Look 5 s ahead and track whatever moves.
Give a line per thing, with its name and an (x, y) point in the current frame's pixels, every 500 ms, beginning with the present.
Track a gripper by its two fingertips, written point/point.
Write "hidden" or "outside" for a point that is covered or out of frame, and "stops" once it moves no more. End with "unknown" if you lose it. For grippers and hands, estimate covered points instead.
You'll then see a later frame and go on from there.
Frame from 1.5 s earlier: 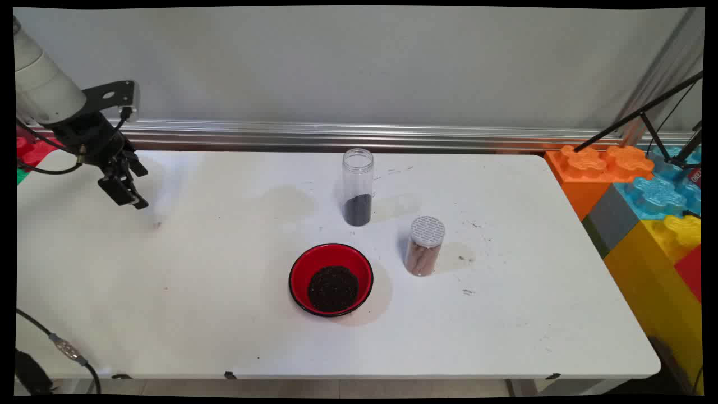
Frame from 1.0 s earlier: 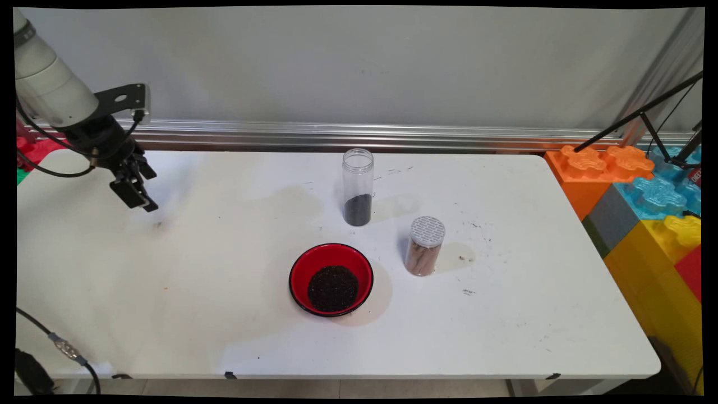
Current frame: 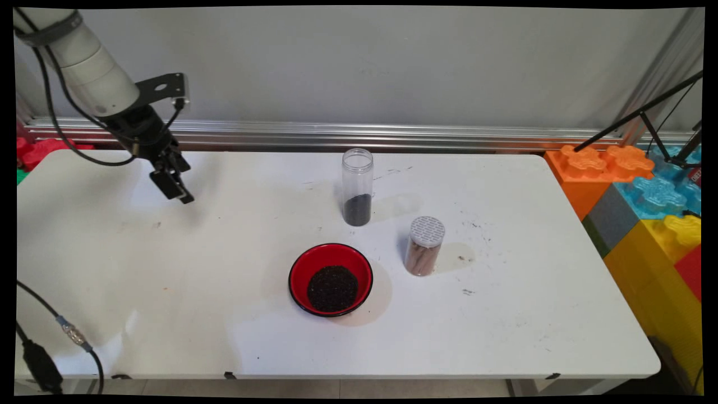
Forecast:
black robot gripper: (190, 201)/(186, 169) (217, 208)/(212, 177) (245, 216)/(238, 184) (276, 215)/(265, 186) (307, 209)/(294, 181) (323, 204)/(312, 177) (335, 201)/(326, 175) (341, 199)/(333, 174) (345, 198)/(339, 171) (350, 195)/(345, 167) (355, 193)/(351, 162)

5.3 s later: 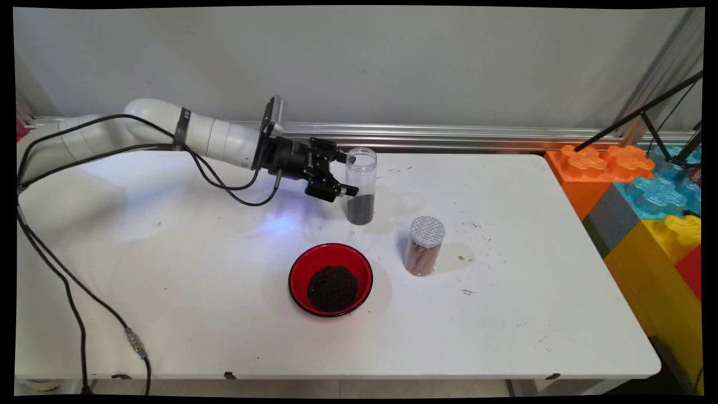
black robot gripper: (357, 192)/(353, 159) (359, 190)/(356, 159) (362, 190)/(359, 159) (365, 191)/(362, 160) (368, 192)/(364, 161) (370, 193)/(366, 161) (372, 193)/(367, 162) (374, 194)/(370, 164) (377, 192)/(372, 166) (378, 189)/(374, 168) (377, 181)/(373, 161)

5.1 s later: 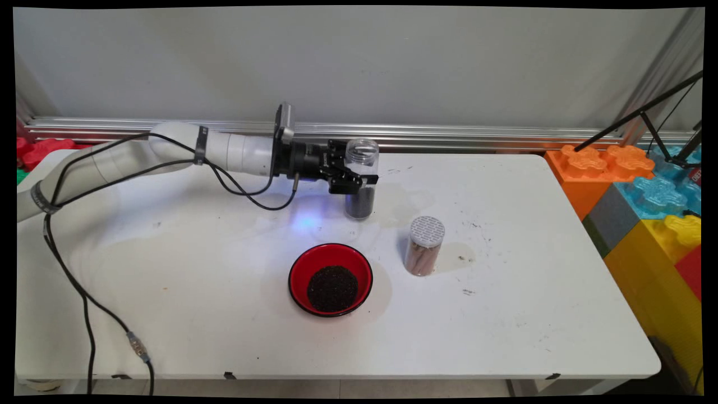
clear plastic jar with dark seeds: (360, 178) (358, 161) (357, 146) (355, 138) (352, 134) (350, 147) (347, 162) (343, 168) stops
black robot gripper: (377, 180)/(372, 159) (376, 157)/(371, 141) (376, 143)/(370, 128) (373, 136)/(369, 119) (370, 136)/(366, 114) (365, 157)/(366, 130) (360, 178)/(366, 146) (355, 190)/(363, 152) (351, 193)/(362, 158) (351, 195)/(364, 161) (351, 197)/(365, 164)

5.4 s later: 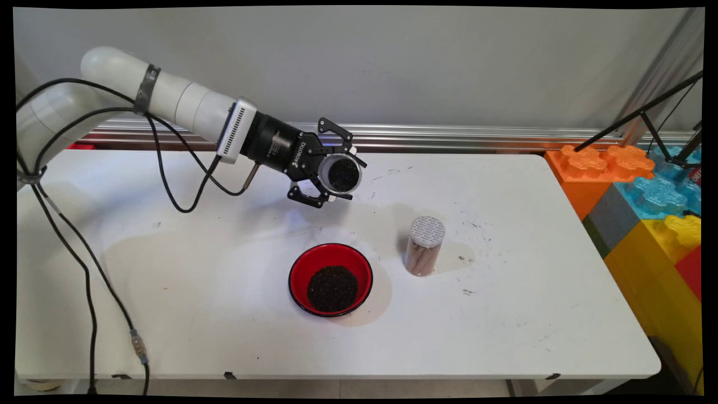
clear plastic jar with dark seeds: (340, 174) (340, 181) (340, 187) (340, 194) (341, 199) (343, 200) (343, 198) (344, 196) (346, 195) stops
black robot gripper: (351, 199)/(366, 166) (349, 204)/(365, 175) (347, 209)/(364, 183) (345, 215)/(363, 192) (344, 221)/(362, 199) (345, 222)/(363, 202) (345, 222)/(363, 202) (344, 221)/(363, 202) (346, 220)/(364, 203) stops

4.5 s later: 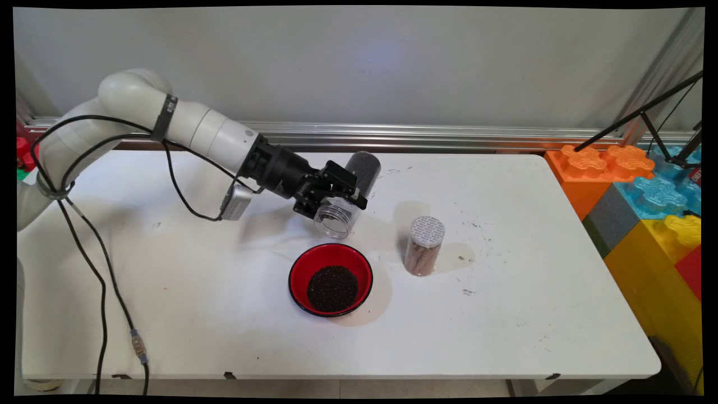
black robot gripper: (348, 220)/(366, 205) (350, 218)/(368, 206) (352, 215)/(370, 205) (352, 212)/(370, 203) (352, 210)/(370, 202) (350, 209)/(368, 204) (350, 207)/(367, 204) (350, 205)/(367, 203) stops

